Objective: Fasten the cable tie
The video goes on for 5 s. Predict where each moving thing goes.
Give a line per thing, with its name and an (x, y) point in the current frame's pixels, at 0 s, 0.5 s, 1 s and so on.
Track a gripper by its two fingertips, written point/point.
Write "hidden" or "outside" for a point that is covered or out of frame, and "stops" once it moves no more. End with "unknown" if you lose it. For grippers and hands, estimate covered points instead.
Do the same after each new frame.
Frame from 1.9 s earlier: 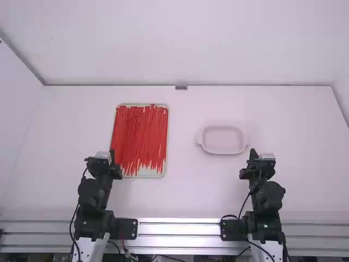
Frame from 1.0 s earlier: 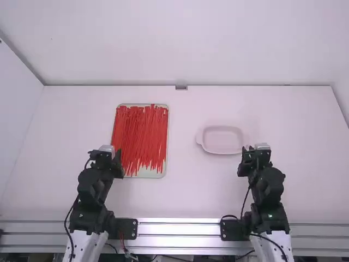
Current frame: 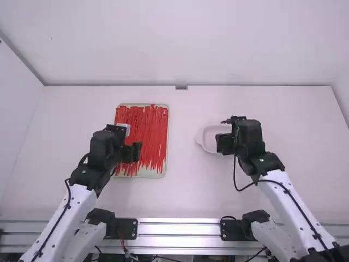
robot's left gripper: (124, 140)/(142, 143) (117, 133)/(140, 134) (117, 132)/(139, 133) (119, 128)/(141, 129) (120, 121)/(142, 123) (124, 106)/(146, 107) (140, 107)/(159, 108) (145, 103)/(163, 106) (151, 109)/(162, 111) (158, 112)/(161, 113) (158, 114)/(162, 115)
robot's right gripper: (217, 135)/(236, 133) (214, 131)/(237, 129) (221, 126)/(244, 127) (219, 130)/(242, 129) (208, 131)/(232, 126) stops

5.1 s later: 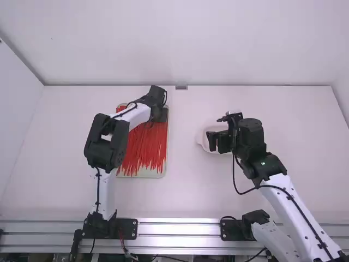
robot's left gripper: (158, 116)/(162, 117) (160, 118)/(162, 119) (159, 118)/(163, 118) (162, 117)/(162, 117) (158, 118)/(158, 118) (152, 105)/(152, 105) (142, 93)/(142, 93) (146, 106)/(146, 106) (143, 110)/(143, 110) (145, 112)/(145, 112) (144, 112)/(146, 112)

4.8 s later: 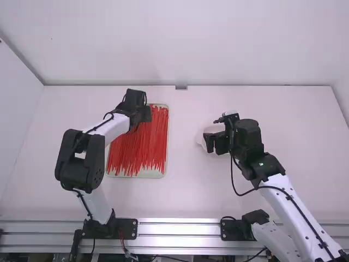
robot's left gripper: (144, 112)/(146, 112) (145, 111)/(145, 111) (141, 111)/(153, 111) (134, 104)/(149, 103) (132, 99)/(148, 99) (137, 109)/(151, 109) (140, 113)/(147, 113) (142, 113)/(145, 112) (142, 116)/(145, 116) stops

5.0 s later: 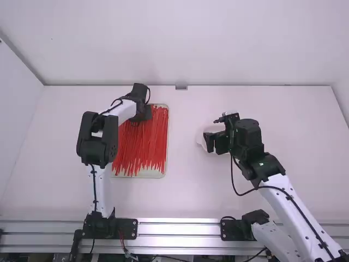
red cable tie: (140, 137) (138, 130) (139, 126) (151, 131) (162, 136) (173, 139) (179, 136) (182, 133) (189, 129) (203, 124) (208, 120)
robot's left gripper: (144, 116)/(144, 116) (137, 95)/(138, 95) (132, 88)/(132, 88) (134, 110)/(135, 110) (153, 103)/(154, 103) (173, 106)/(173, 107) (180, 104)/(180, 104) (180, 102)/(181, 102) (176, 100)/(184, 104) (165, 99)/(184, 109) (155, 91)/(181, 107)
robot's right gripper: (205, 133)/(227, 127) (205, 133)/(227, 127) (205, 133)/(227, 127) (196, 136)/(216, 126) (186, 138)/(202, 122) (172, 140)/(187, 121) (173, 130)/(179, 123) (177, 126)/(177, 126) (181, 123)/(181, 123) (198, 117)/(198, 117) (209, 111)/(209, 111)

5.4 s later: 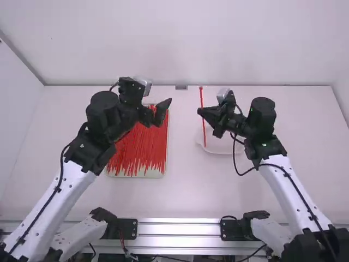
red cable tie: (203, 116) (198, 110) (194, 114) (187, 119) (183, 122) (182, 123) (182, 123) (180, 123) (176, 122) (173, 120) (172, 121)
robot's left gripper: (146, 86)/(171, 100) (160, 83)/(174, 104) (173, 82)/(177, 113) (181, 96)/(182, 112) (184, 102)/(184, 110) (184, 106)/(184, 106) (185, 106)/(185, 106) (186, 104)/(186, 104) (175, 84)/(175, 84) (168, 80)/(168, 80) (172, 89)/(172, 89)
robot's right gripper: (199, 110)/(199, 110) (193, 106)/(193, 106) (189, 110)/(189, 110) (178, 119)/(178, 119) (177, 119)/(177, 119) (177, 119)/(177, 119) (177, 120)/(177, 120) (179, 130)/(180, 107) (189, 143)/(185, 113) (184, 156)/(179, 125) (184, 156)/(180, 128)

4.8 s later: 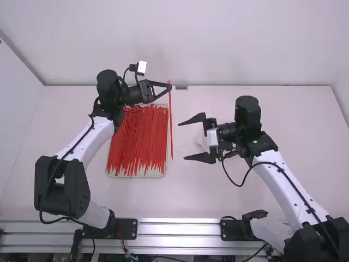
red cable tie: (171, 120) (173, 122) (174, 119) (176, 122) (179, 125) (179, 124) (180, 123) (180, 119) (179, 117) (178, 118) (177, 113)
robot's left gripper: (171, 86)/(171, 86) (172, 87)/(172, 87) (171, 84)/(171, 84) (177, 89)/(177, 89) stops
robot's right gripper: (184, 157)/(179, 126) (181, 154)/(178, 135) (179, 154)/(178, 140) (180, 151)/(179, 141) (180, 149)/(179, 143) (180, 145)/(179, 140) (179, 142)/(179, 142) (179, 137)/(179, 137) (179, 134)/(179, 134) (176, 138)/(176, 138) (176, 120)/(176, 120)

